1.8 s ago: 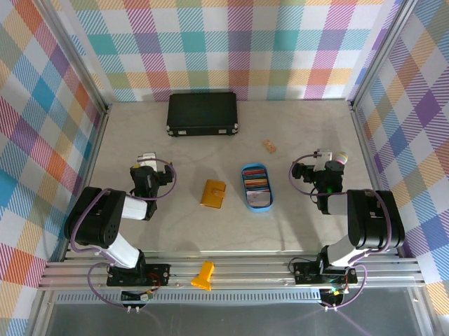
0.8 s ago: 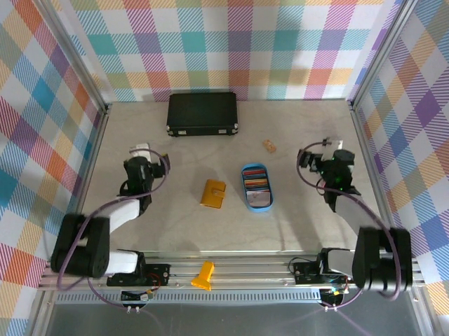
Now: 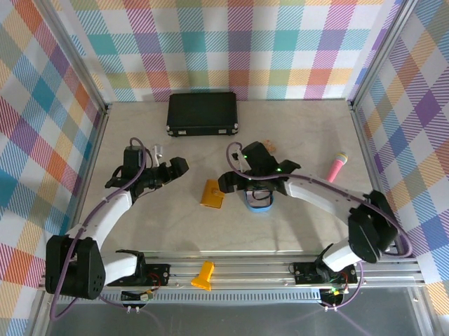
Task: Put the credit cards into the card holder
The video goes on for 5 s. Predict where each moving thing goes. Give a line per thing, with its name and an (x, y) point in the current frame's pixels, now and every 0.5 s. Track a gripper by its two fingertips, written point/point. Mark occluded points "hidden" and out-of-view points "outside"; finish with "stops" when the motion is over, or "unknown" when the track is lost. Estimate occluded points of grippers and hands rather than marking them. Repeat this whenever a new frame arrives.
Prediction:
blue oval tray of cards: (257, 187) (258, 187) (263, 187) stops
robot's left gripper: (172, 175)/(187, 166) (174, 186)/(190, 177) (179, 187)/(195, 180) (190, 190)/(204, 184) (193, 191)/(204, 185) (200, 198)/(211, 192) (205, 200)/(215, 195) (206, 202)/(216, 197) (209, 203)/(218, 198) (203, 203)/(214, 197) (210, 200)/(217, 194)
robot's right gripper: (223, 185)/(240, 181) (217, 190)/(234, 189) (223, 189)/(242, 188) (218, 190)/(234, 191) (215, 192)/(228, 192) (218, 188)/(229, 189) (219, 193)/(228, 195) stops

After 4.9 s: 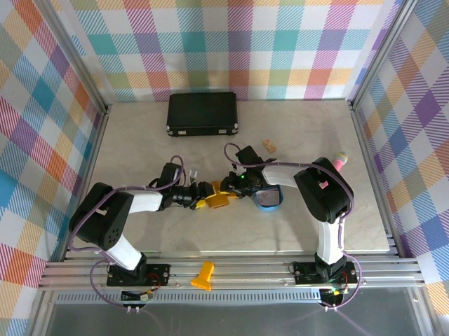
orange leather card holder: (216, 194) (217, 194) (216, 193) (215, 192) (216, 169) (221, 150) (225, 142) (227, 147) (225, 150) stops
robot's left gripper: (208, 200)/(216, 194) (212, 200)/(217, 195) (213, 199)/(217, 195) (215, 197)/(216, 196) (215, 176)/(217, 175) (217, 150)/(218, 151) (224, 154)/(225, 154) (226, 153)/(227, 154) (224, 156)/(225, 157) (223, 158)/(224, 159) (225, 161)/(226, 162)
robot's right gripper: (221, 193)/(227, 195) (222, 193)/(227, 195) (221, 193)/(226, 195) (222, 192)/(228, 195) (241, 164)/(251, 165) (244, 165)/(252, 156) (238, 168)/(244, 156) (235, 164)/(241, 153) (229, 153)/(236, 148) (226, 154)/(236, 152) (226, 155)/(237, 154)

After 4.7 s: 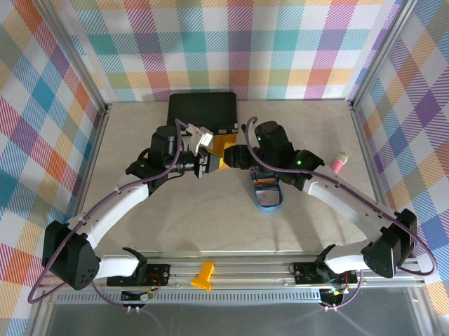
orange leather card holder: (224, 152) (225, 154) (226, 157) (229, 160) (232, 163) (234, 165) (236, 165) stops
robot's left gripper: (224, 158)/(225, 159) (225, 161)/(226, 162) (225, 163)/(226, 164) (226, 165)/(227, 167) (227, 167)/(228, 169) (230, 170)/(231, 171) (232, 171)/(233, 173) stops
robot's right gripper: (226, 154)/(236, 153) (227, 154)/(236, 154) (233, 154)/(234, 154) (256, 156)/(256, 156) (254, 157)/(260, 157) (251, 170)/(258, 164) (248, 172)/(250, 166) (250, 170)/(250, 167) (249, 170)/(249, 167) (248, 174)/(248, 170) (245, 172)/(245, 170)

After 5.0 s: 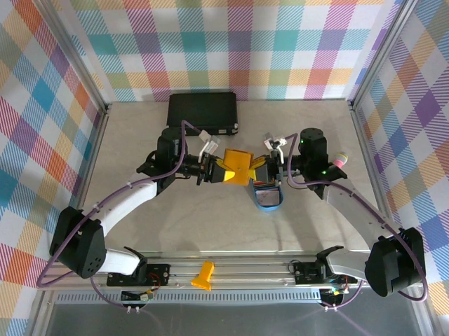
orange leather card holder: (238, 167) (239, 165) (240, 181) (236, 181) (231, 191) (228, 201) (227, 207) (227, 207) (229, 207) (231, 207) (234, 206)
robot's left gripper: (235, 173)/(235, 174) (212, 146)/(222, 157) (189, 166)/(203, 167) (216, 183)/(229, 184) (211, 186)/(225, 186) (206, 198)/(218, 197) (208, 202)/(219, 201) (209, 204)/(219, 202) (211, 205)/(219, 204) (218, 199)/(224, 198) (223, 197)/(228, 196)
robot's right gripper: (245, 172)/(245, 170) (246, 168)/(247, 167) (248, 183)/(250, 182) (243, 183)/(244, 183) (238, 196)/(240, 196) (236, 200)/(239, 200) (233, 200)/(238, 200) (232, 200)/(238, 200) (234, 202)/(239, 202) stops

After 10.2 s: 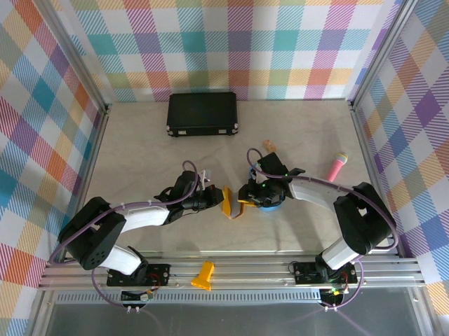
orange leather card holder: (233, 203) (233, 203) (238, 196) (246, 185) (237, 187) (224, 191) (211, 196) (210, 199) (211, 201) stops
robot's left gripper: (224, 196)/(225, 196) (224, 196)/(225, 196) (223, 196)/(227, 195) (195, 172)/(207, 169) (184, 184)/(196, 181) (200, 179)/(204, 177) (212, 193)/(212, 193) (206, 201)/(206, 201) stops
robot's right gripper: (239, 200)/(244, 202) (241, 201)/(242, 202) (242, 199)/(243, 200) (255, 175)/(256, 174) (255, 179)/(256, 179) (239, 190)/(240, 190) (224, 193)/(225, 193) (220, 196)/(221, 196) (227, 200)/(230, 201) (233, 201)/(240, 200) (231, 201)/(240, 200)

